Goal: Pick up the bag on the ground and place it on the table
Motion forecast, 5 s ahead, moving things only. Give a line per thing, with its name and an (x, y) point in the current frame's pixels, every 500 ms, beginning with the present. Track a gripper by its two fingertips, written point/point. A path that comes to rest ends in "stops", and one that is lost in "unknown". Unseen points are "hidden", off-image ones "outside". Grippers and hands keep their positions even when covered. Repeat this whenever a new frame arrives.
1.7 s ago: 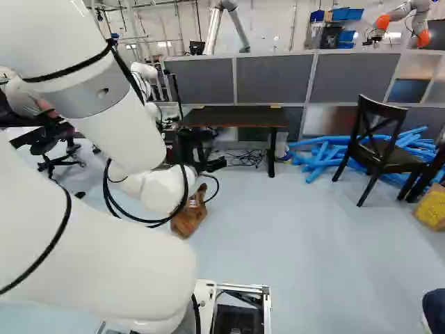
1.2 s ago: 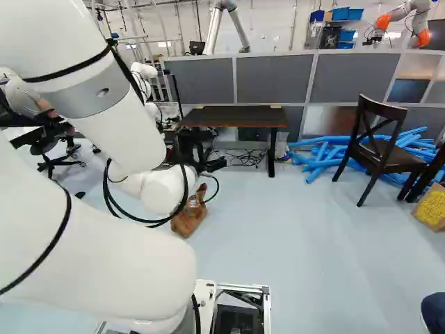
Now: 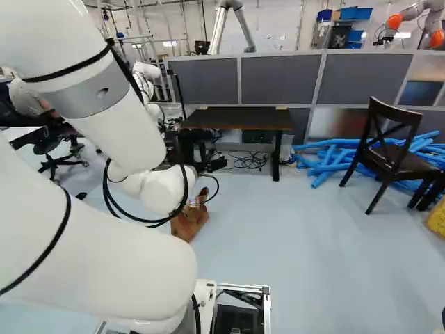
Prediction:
brown paper bag: (189, 218) (198, 223) (207, 229) (214, 237) (213, 245) (213, 249) stops
black robot gripper: (226, 165)/(223, 159) (226, 165)/(223, 159) (226, 165)/(223, 159) (226, 165)/(223, 159) (226, 165)/(223, 159) (226, 164)/(223, 159) (227, 162)/(224, 157) (228, 164)/(225, 159) (228, 172)/(226, 167) (227, 181)/(227, 176) (224, 191)/(226, 186)

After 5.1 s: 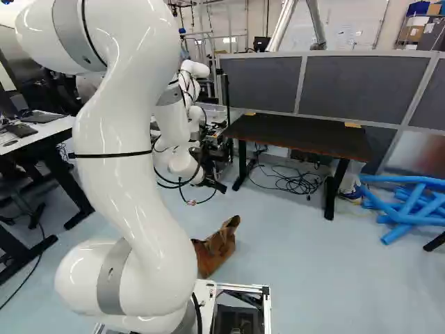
black robot gripper: (224, 193)/(226, 189) (222, 202)/(225, 197) (220, 212)/(224, 206) (221, 217)/(225, 211) (223, 221)/(227, 215) (226, 224)/(230, 219) (226, 229)/(230, 224) (224, 234)/(228, 229) (223, 238)/(227, 234) (224, 241)/(227, 237) (222, 242)/(225, 239)

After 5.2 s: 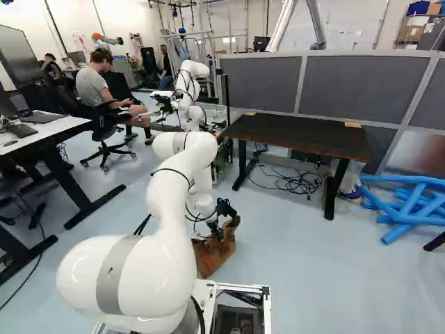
brown paper bag: (213, 249) (214, 249) (215, 247) (215, 245) (213, 243) (211, 240) (210, 238) (209, 235) (207, 232) (205, 230) (203, 227)
black robot gripper: (220, 241)/(223, 239) (218, 238)/(220, 237) (216, 234)/(219, 233) (215, 231)/(217, 230) (214, 228)/(216, 227) (213, 225)/(215, 224) (212, 223)/(214, 222) (210, 220)/(212, 219) (208, 218)/(210, 216) (206, 215)/(208, 214) (204, 212)/(206, 211)

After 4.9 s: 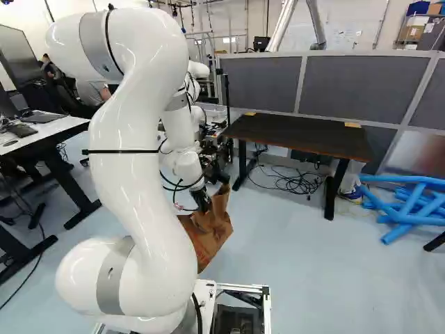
brown paper bag: (204, 228) (202, 224) (202, 219) (203, 213) (204, 207) (204, 200) (204, 195) (200, 192) (194, 188) (190, 181) (188, 173)
black robot gripper: (204, 213)/(207, 212) (203, 210)/(205, 208) (204, 206)/(206, 204) (207, 199)/(209, 198) (208, 193)/(210, 192) (210, 186)/(212, 186) (210, 181)/(212, 180) (208, 177)/(211, 176) (204, 172)/(206, 171) (199, 164)/(201, 164) (197, 156)/(199, 155)

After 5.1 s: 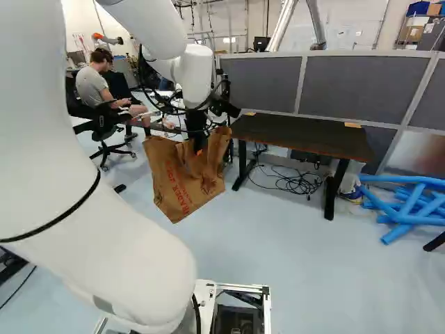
brown paper bag: (188, 172) (187, 172) (186, 172) (188, 172) (188, 173) (186, 172) (187, 172) (188, 170) (188, 166) (187, 155) (186, 147)
black robot gripper: (197, 154)/(199, 154) (197, 154)/(199, 153) (197, 154)/(199, 153) (197, 154)/(199, 153) (197, 154)/(199, 153) (197, 154)/(199, 153) (197, 154)/(200, 153) (197, 153)/(200, 152) (198, 149)/(200, 148) (197, 139)/(199, 138) (196, 130)/(199, 130)

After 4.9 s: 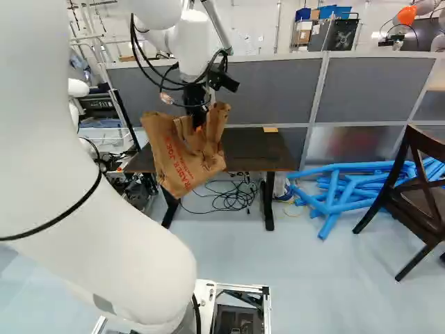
brown paper bag: (186, 148) (185, 145) (184, 143) (182, 141) (182, 141) (181, 142) (181, 142) (182, 143) (189, 145) (199, 149) (206, 154)
black robot gripper: (197, 131)/(199, 130) (195, 128)/(197, 128) (194, 126)/(196, 125) (193, 124)/(195, 123) (193, 124)/(195, 123) (193, 124)/(195, 123) (193, 124)/(195, 123) (193, 124)/(195, 124) (198, 128)/(200, 127) (206, 133)/(208, 132) (212, 137)/(214, 137)

